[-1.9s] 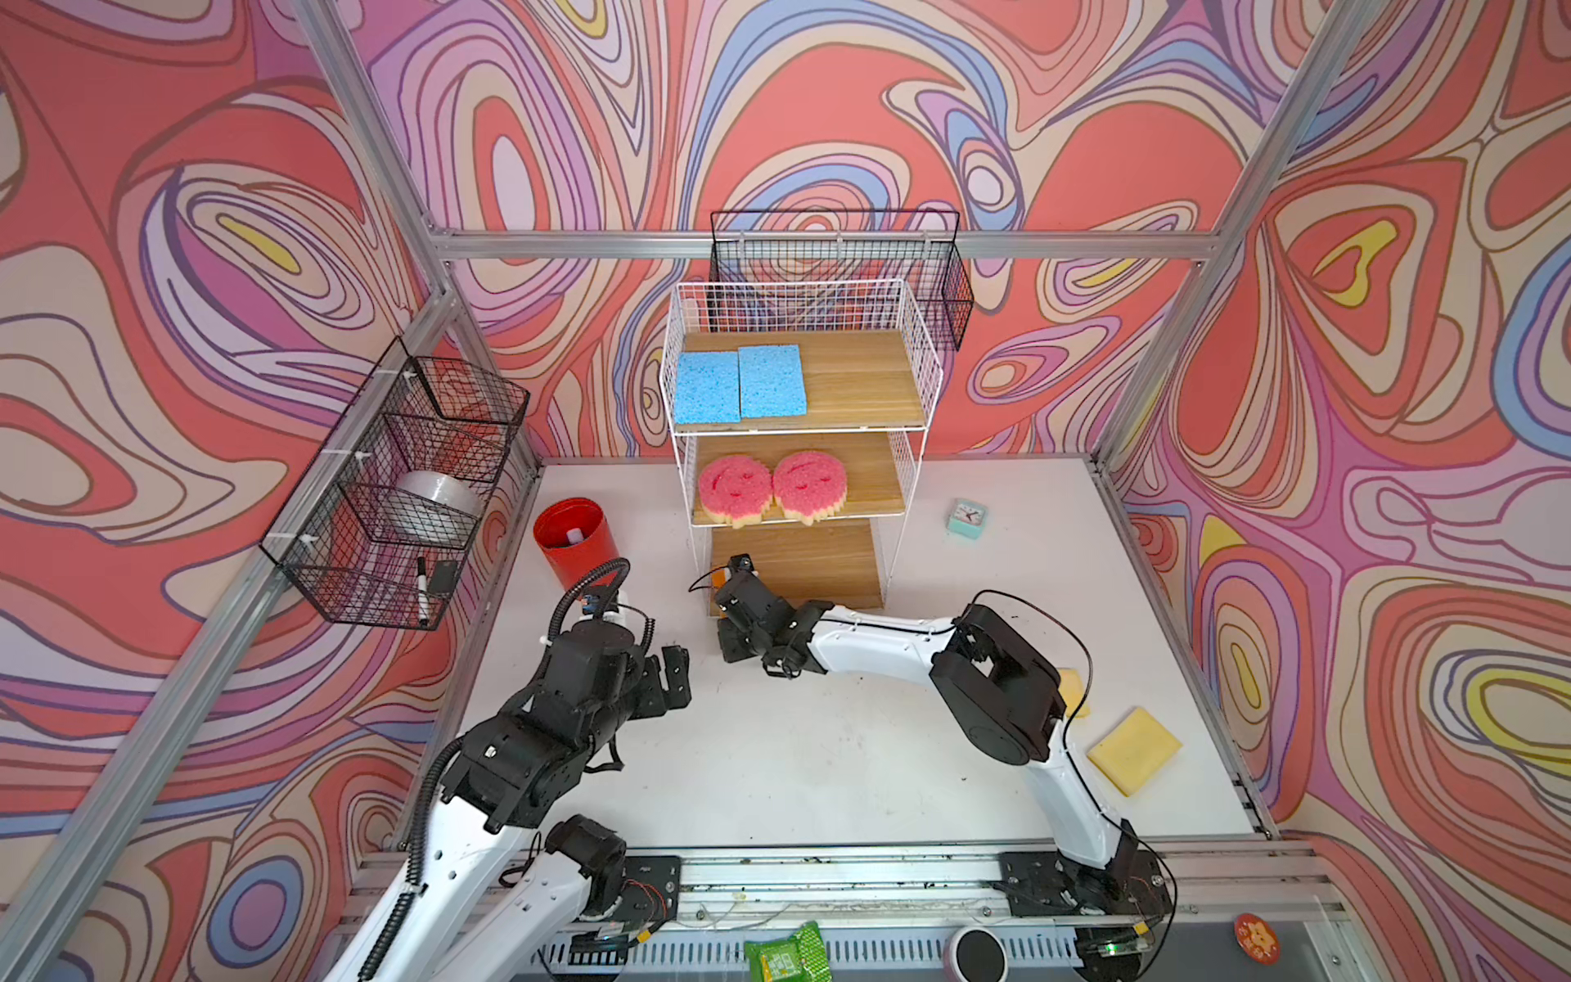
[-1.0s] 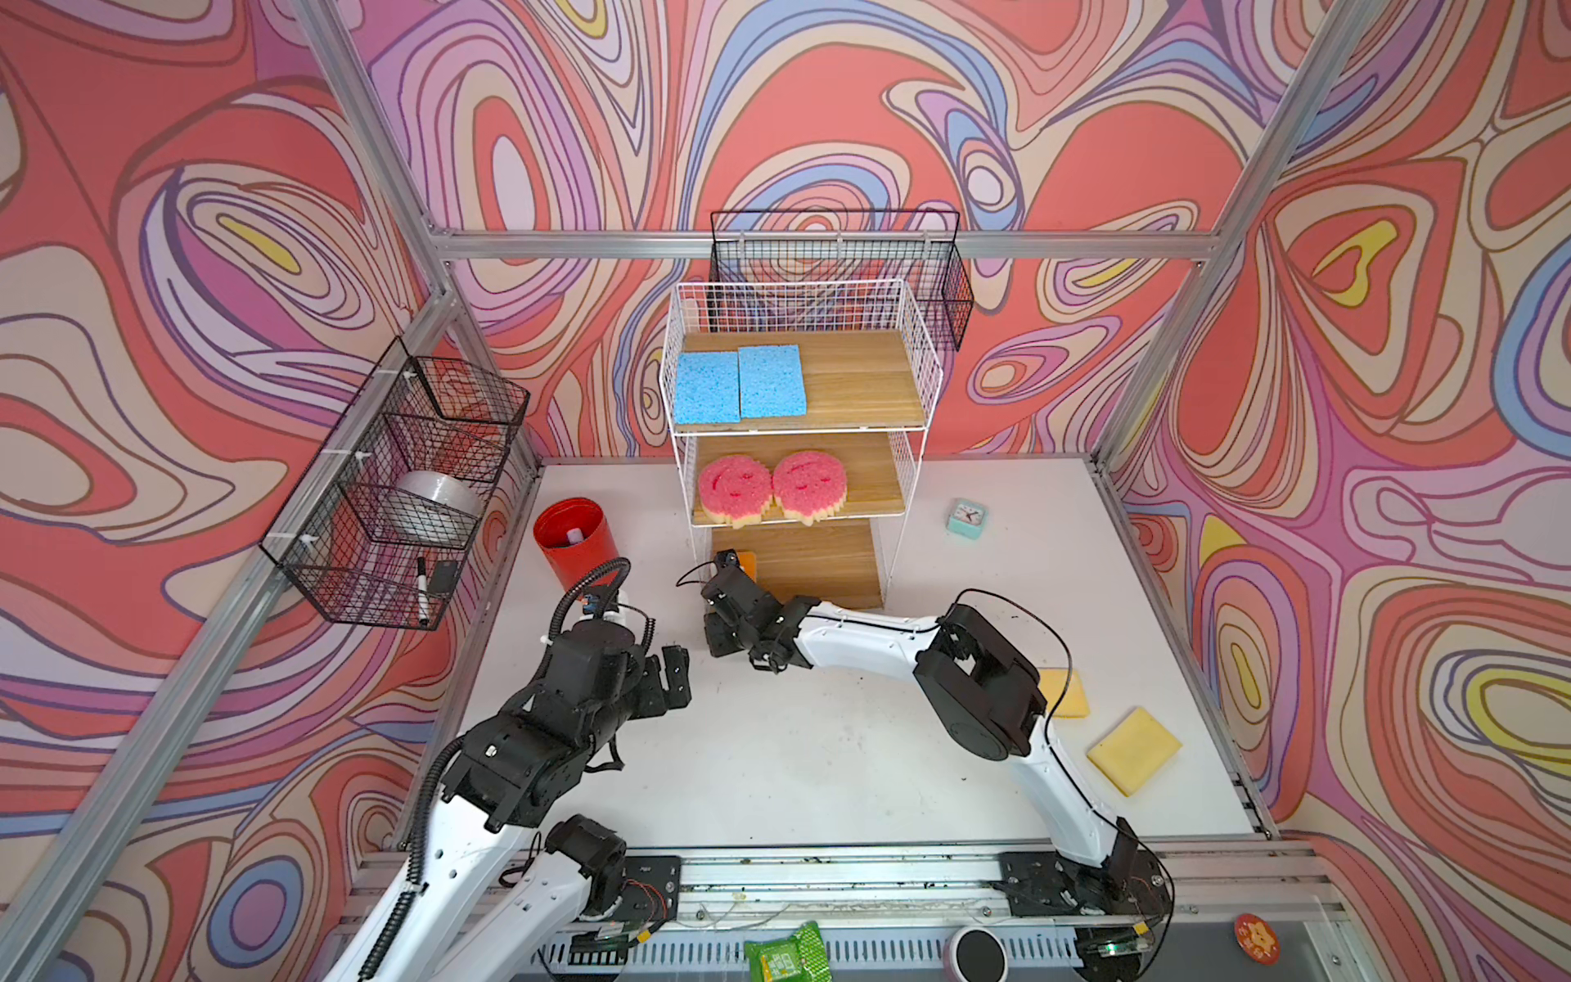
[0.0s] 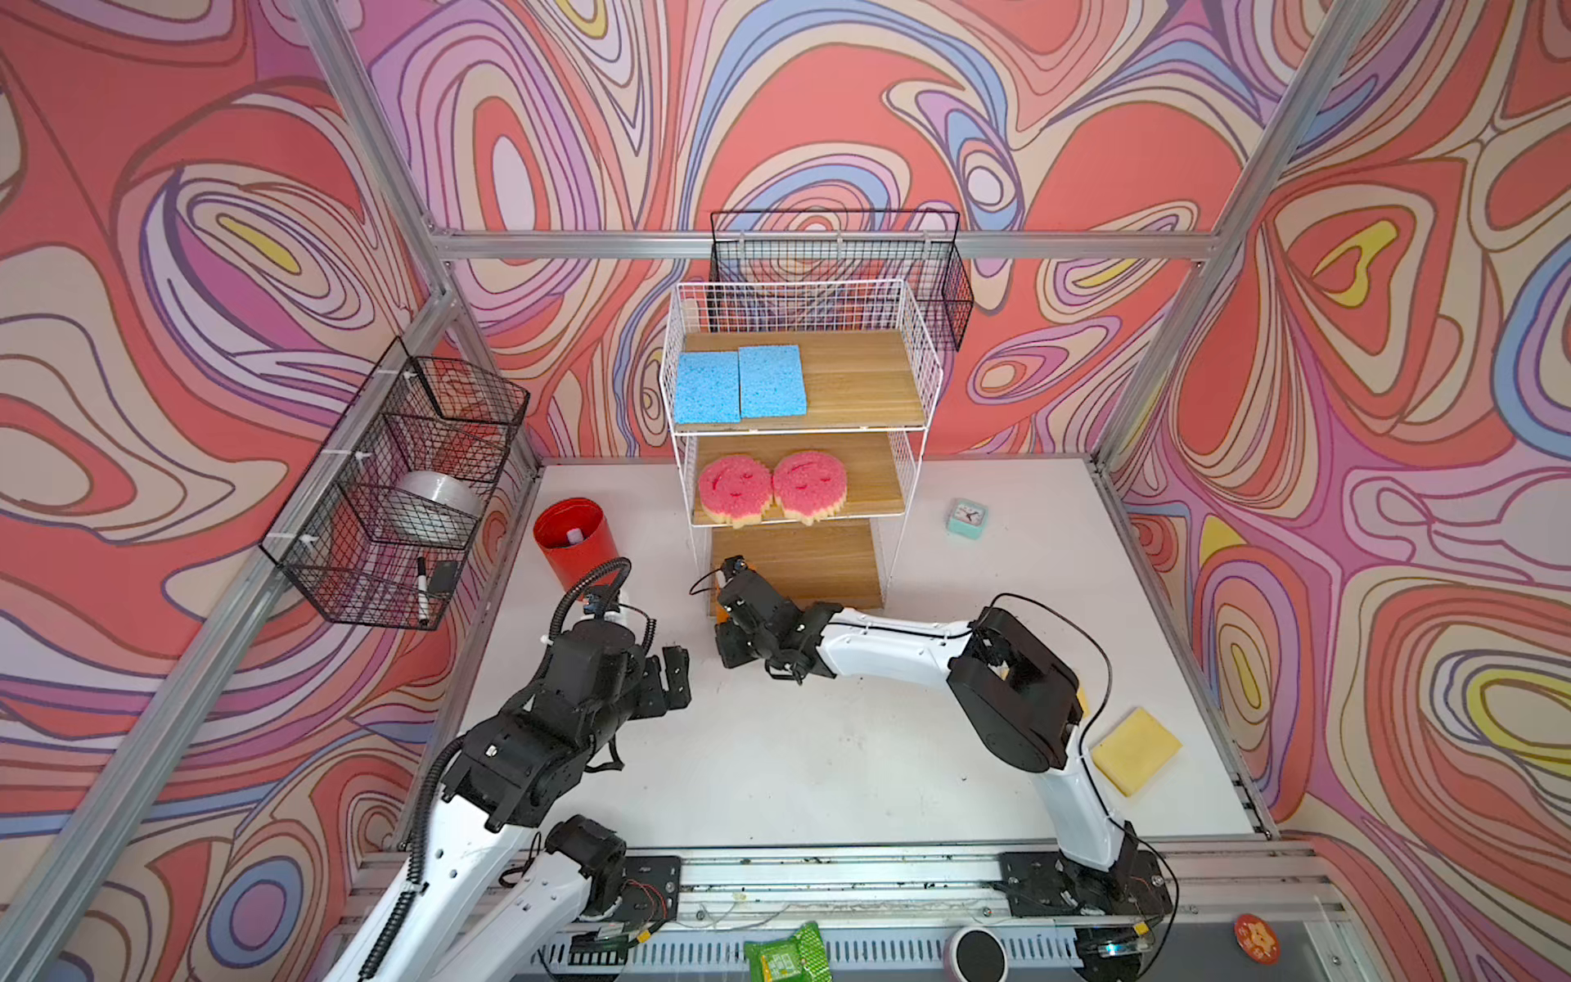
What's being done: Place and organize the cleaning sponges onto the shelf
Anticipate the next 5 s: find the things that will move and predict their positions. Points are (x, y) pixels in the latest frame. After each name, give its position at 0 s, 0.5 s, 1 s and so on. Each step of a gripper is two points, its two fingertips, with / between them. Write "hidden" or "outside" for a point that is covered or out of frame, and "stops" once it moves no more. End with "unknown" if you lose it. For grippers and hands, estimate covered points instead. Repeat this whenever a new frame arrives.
orange and yellow sponge: (1043, 692) (1043, 692) (1043, 692) (1043, 692) (1043, 692) (1043, 692) (1043, 692) (1043, 692) (1034, 692) (990, 691) (959, 699)
robot's left gripper: (618, 663)/(686, 655) (619, 664)/(687, 655) (619, 664)/(687, 656) (621, 663)/(691, 656) (653, 669)/(720, 671) (757, 688)/(821, 716) (806, 672)/(867, 694) (830, 665)/(887, 684) (829, 669)/(884, 686) (826, 668)/(881, 682) (835, 691)/(874, 699)
robot's right gripper: (725, 633)/(725, 633) (730, 637)/(730, 637) (728, 627)/(728, 627) (727, 627)/(734, 625) (749, 659)/(776, 651) (882, 654)/(926, 659) (1037, 624)/(1073, 664) (1077, 642)/(1104, 687) (1061, 652)/(1080, 682) (988, 654)/(1012, 679) (915, 669)/(940, 688)

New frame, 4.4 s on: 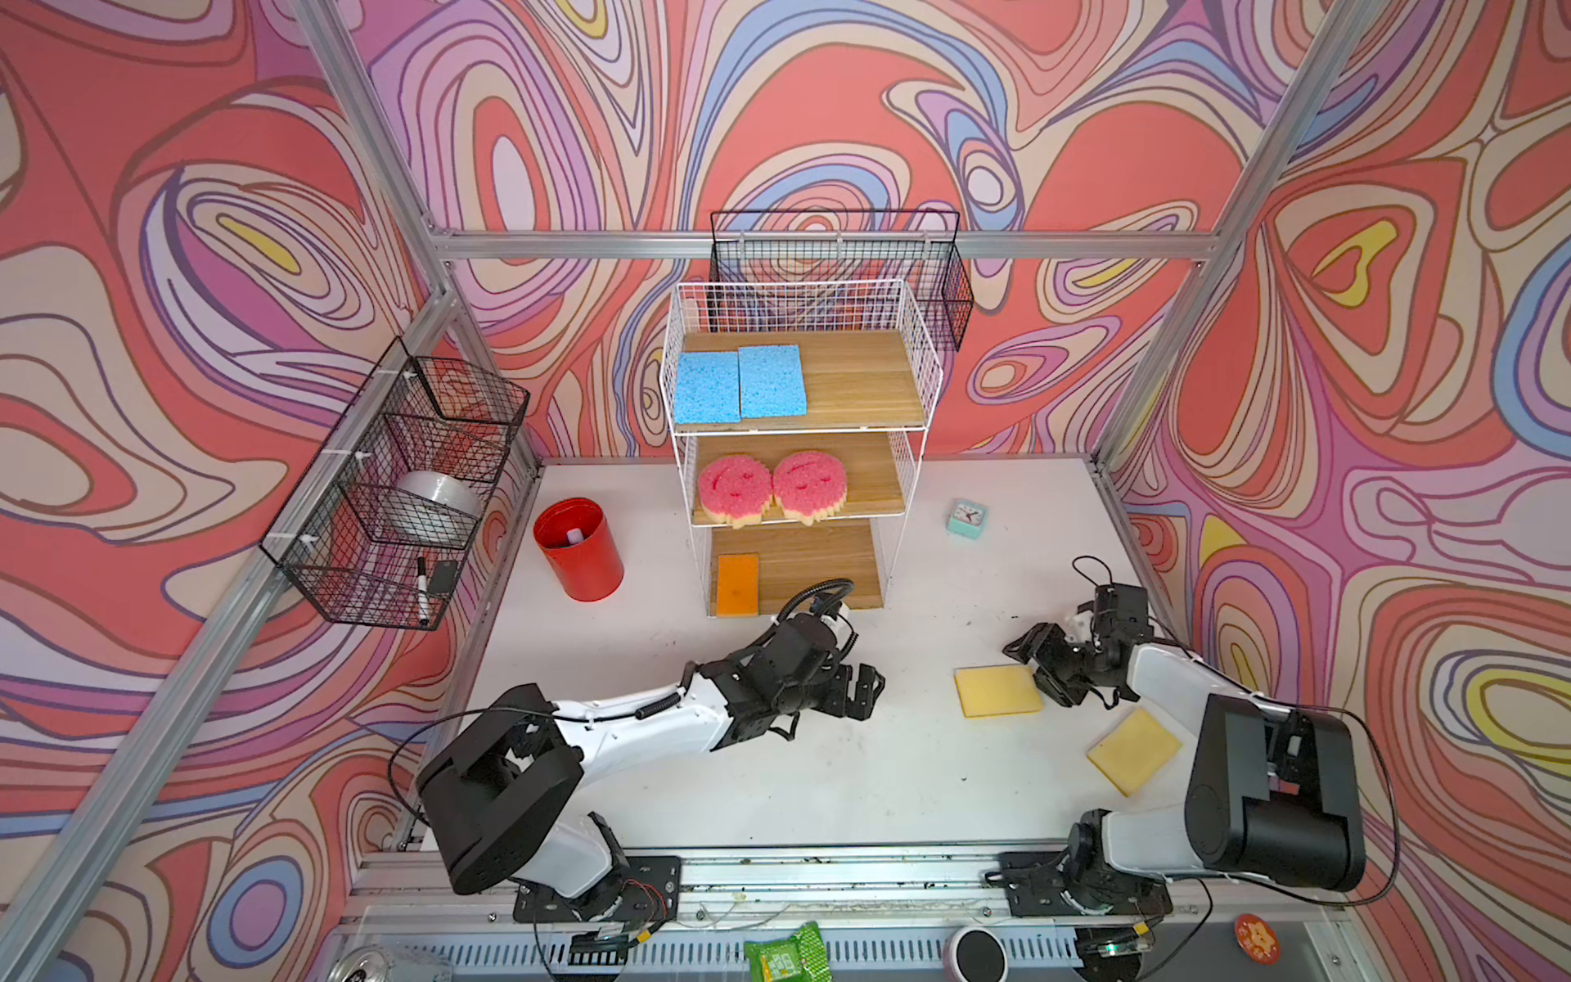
orange and yellow sponge: (997, 690) (965, 698) (933, 706) (907, 709) (903, 695) (898, 681) (886, 676) (873, 666) (864, 643) (857, 629) (857, 630)
robot's left gripper: (828, 668)/(883, 683) (832, 686)/(872, 695) (859, 701)/(881, 706) (863, 714)/(883, 717) (870, 709)/(887, 711) (875, 707)/(876, 707) (832, 663)/(833, 663) (850, 686)/(851, 686) (837, 659)/(838, 659) stops
robot's right gripper: (1003, 651)/(1027, 678) (926, 667)/(952, 687) (910, 667)/(936, 684) (909, 668)/(934, 684) (908, 668)/(933, 683) (906, 666)/(935, 683) (908, 607)/(933, 622) (903, 609)/(924, 621) (875, 636)/(899, 646) (864, 632)/(881, 639) (854, 626)/(876, 635)

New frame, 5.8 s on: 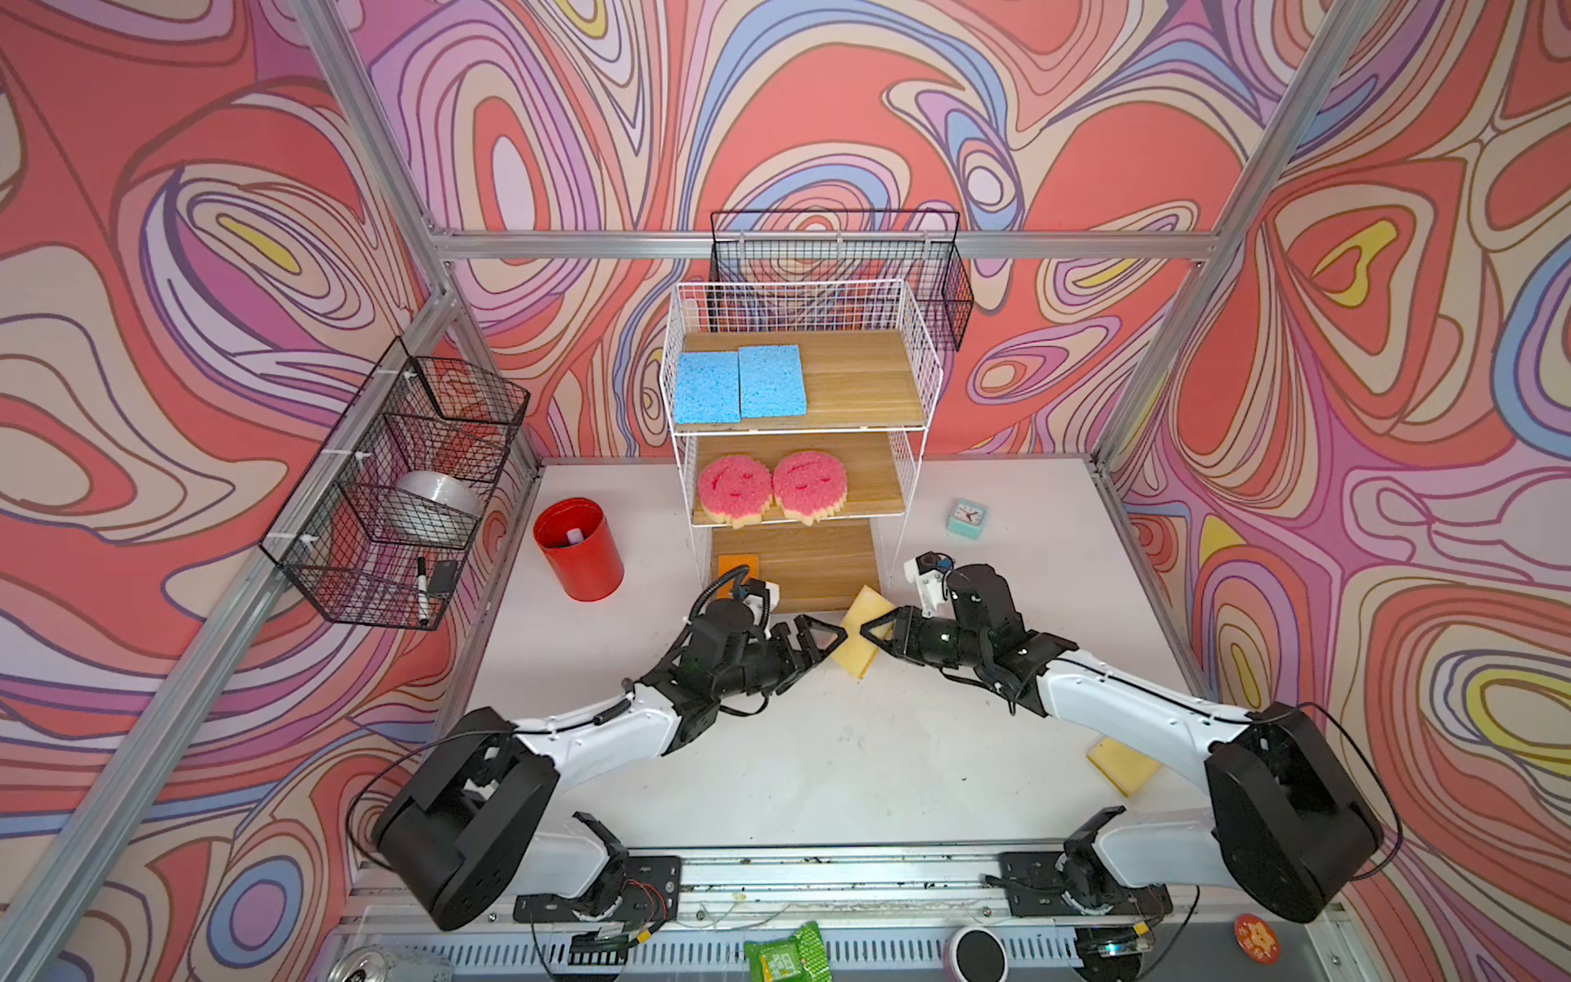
orange and yellow sponge: (859, 631) (840, 619) (832, 626) (832, 624) (805, 632) (798, 646) (837, 672) (874, 695) (886, 705) hidden (884, 717)
robot's left gripper: (816, 657)/(844, 636) (790, 664)/(808, 655) (807, 649)/(818, 643) (818, 644)/(821, 642) (780, 643)/(784, 643) (758, 673)/(769, 678) (803, 683)/(815, 693) (843, 692)/(871, 719) (873, 701)/(918, 744) (830, 695)/(860, 709) (818, 722)/(819, 723)
robot's right gripper: (861, 630)/(868, 632) (844, 619)/(849, 620) (833, 628)/(837, 629) (822, 630)/(832, 632) (836, 637)/(863, 638) (887, 620)/(923, 631) (949, 615)/(985, 639) (963, 623)/(998, 655) (957, 633)/(991, 663) (960, 652)/(984, 670) (930, 694)/(930, 694)

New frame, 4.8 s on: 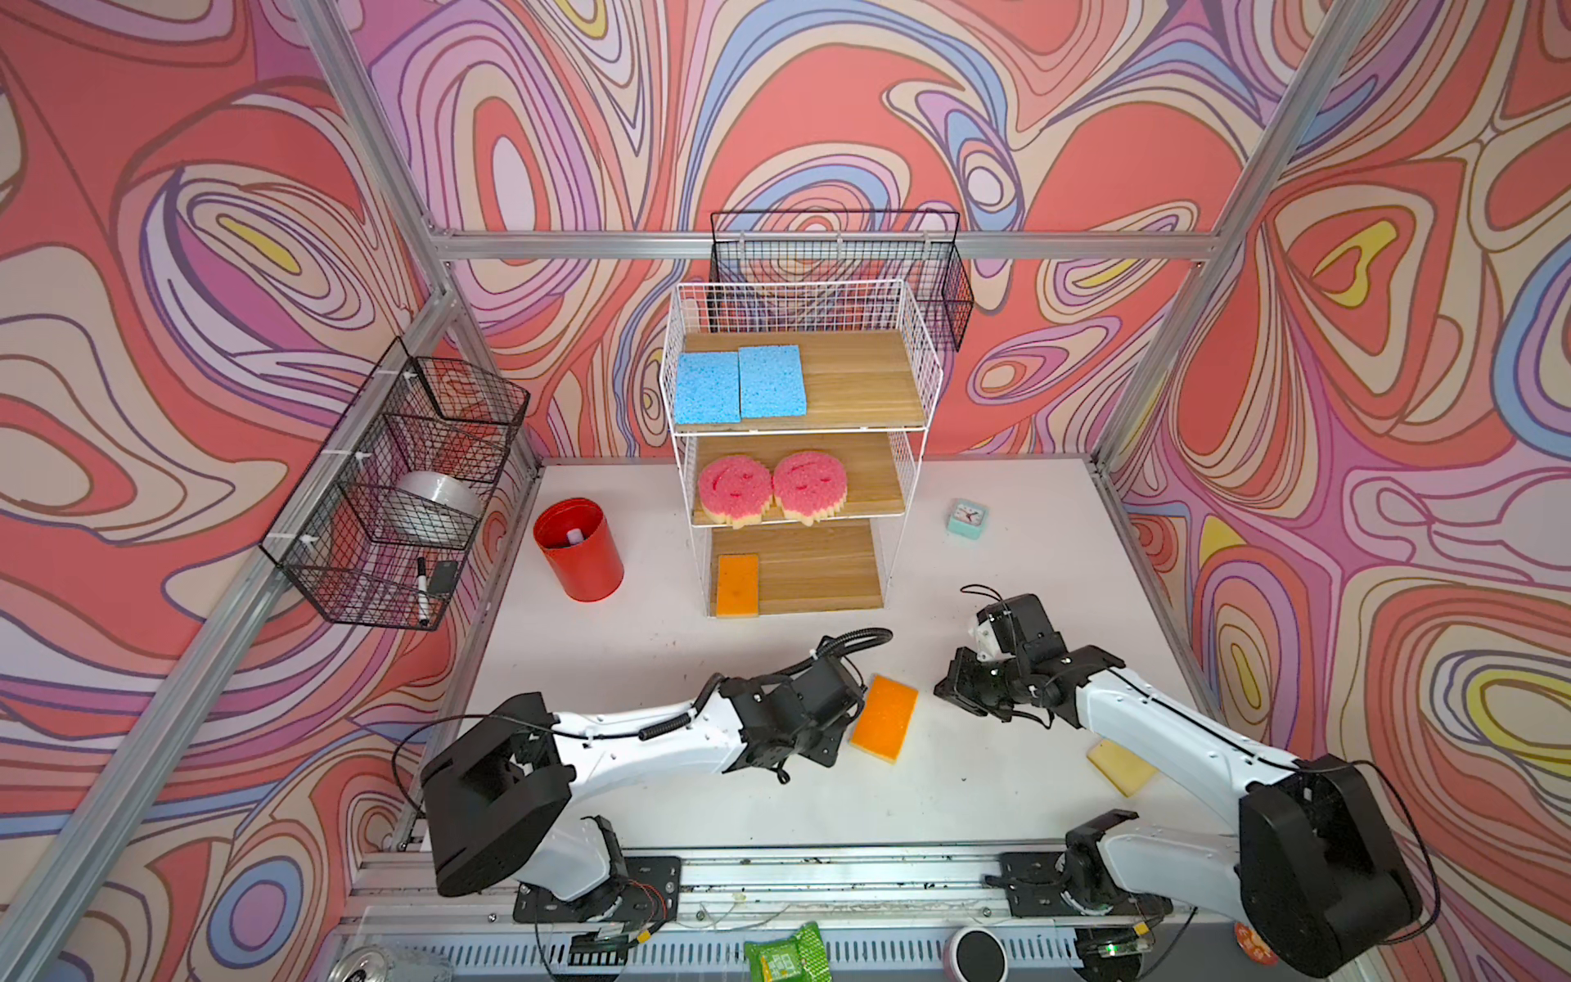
robot's left gripper: (825, 723)/(826, 724) (807, 718)/(808, 719) (785, 715)/(786, 716) (722, 700)/(783, 709) (709, 716)/(770, 723) (703, 715)/(764, 722) (670, 718)/(730, 716) stops
robot's right gripper: (936, 690)/(936, 690) (914, 704)/(914, 704) (877, 667)/(897, 674) (838, 739)/(894, 722) (845, 749)/(901, 733) (845, 744)/(882, 735) (790, 677)/(827, 669) (771, 631)/(806, 627) (763, 614)/(799, 610) stops

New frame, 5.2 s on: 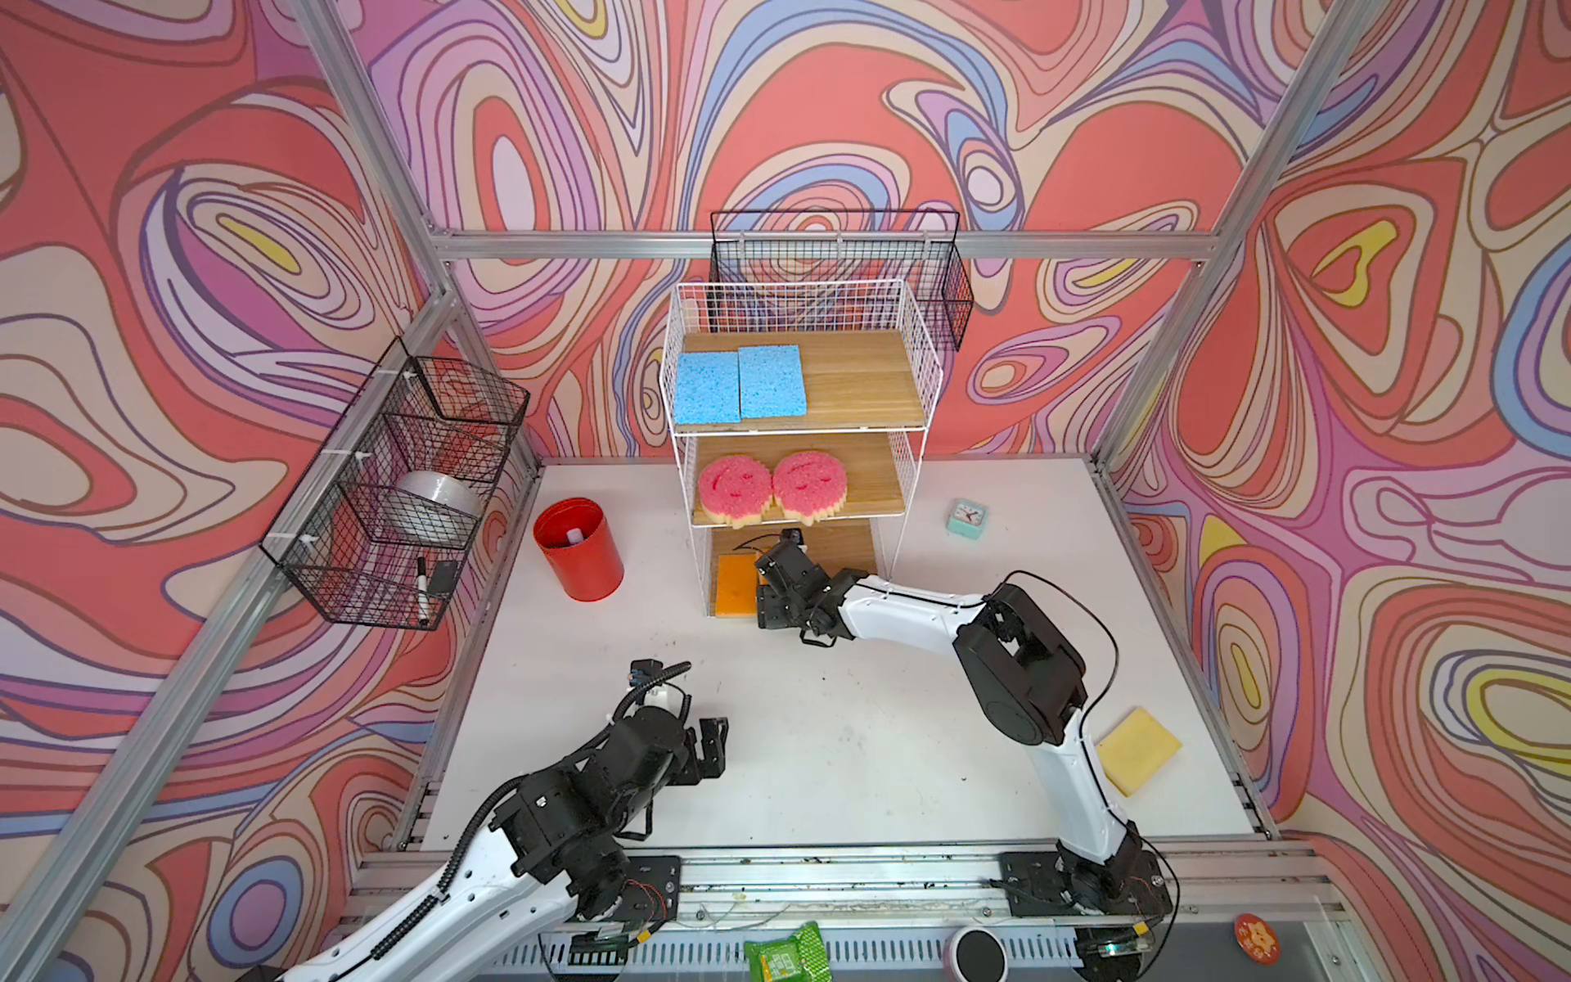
orange and yellow sponge: (1132, 749) (1132, 749) (1132, 749) (1132, 749) (1132, 749) (1132, 749) (1132, 749) (1132, 749) (1130, 745) (1121, 729) (1112, 712)
robot's left gripper: (665, 725)/(725, 723) (665, 727)/(726, 725) (665, 726)/(726, 724) (665, 726)/(726, 724) (666, 723)/(727, 722) (707, 717)/(768, 727) (797, 692)/(857, 716) (809, 681)/(869, 706) (800, 688)/(859, 713) (794, 688)/(854, 714) (785, 686)/(846, 711)
robot's right gripper: (762, 604)/(802, 601) (773, 605)/(809, 603) (762, 606)/(806, 602) (757, 604)/(802, 600) (766, 610)/(812, 605) (820, 630)/(870, 628) (1029, 635)/(1090, 676) (1096, 665)/(1147, 718) (1113, 706)/(1150, 765) (1102, 733)/(1123, 767) (1097, 718)/(1098, 720)

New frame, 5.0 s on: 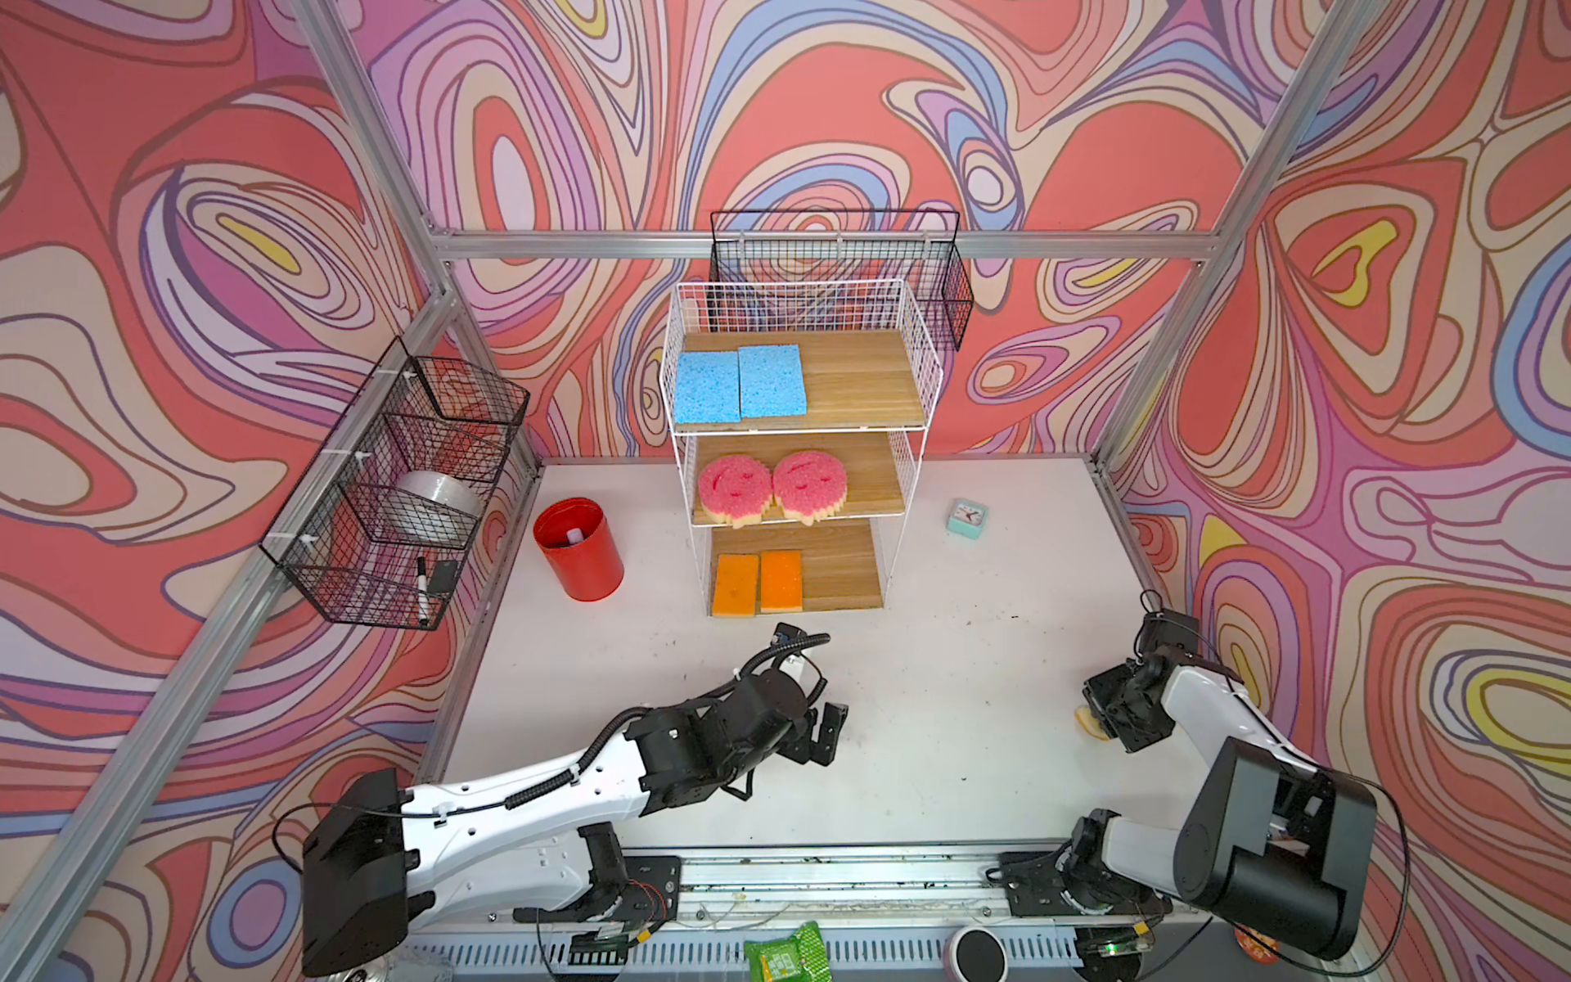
orange and yellow sponge: (1112, 712) (1037, 636) (898, 611) (852, 651) (826, 646) (800, 641) (833, 678) (859, 707) hidden (876, 724) (876, 724)
robot's left gripper: (785, 686)/(846, 711) (823, 669)/(865, 688) (836, 657)/(874, 674) (816, 624)/(852, 629) (834, 631)/(840, 631) (795, 612)/(804, 615) (865, 667)/(875, 678) (878, 665)/(908, 711) (884, 683)/(930, 738) (844, 751)/(844, 752) (859, 762)/(860, 763)
robot's right gripper: (1097, 718)/(1098, 720) (1005, 644)/(1007, 646) (888, 630)/(890, 631) (847, 672)/(849, 672) (830, 676)/(860, 674) (905, 628)/(935, 643) (975, 609)/(1003, 643) (986, 612)/(1012, 650) (976, 622)/(1008, 655) (942, 659)/(942, 659) (909, 654)/(909, 654)

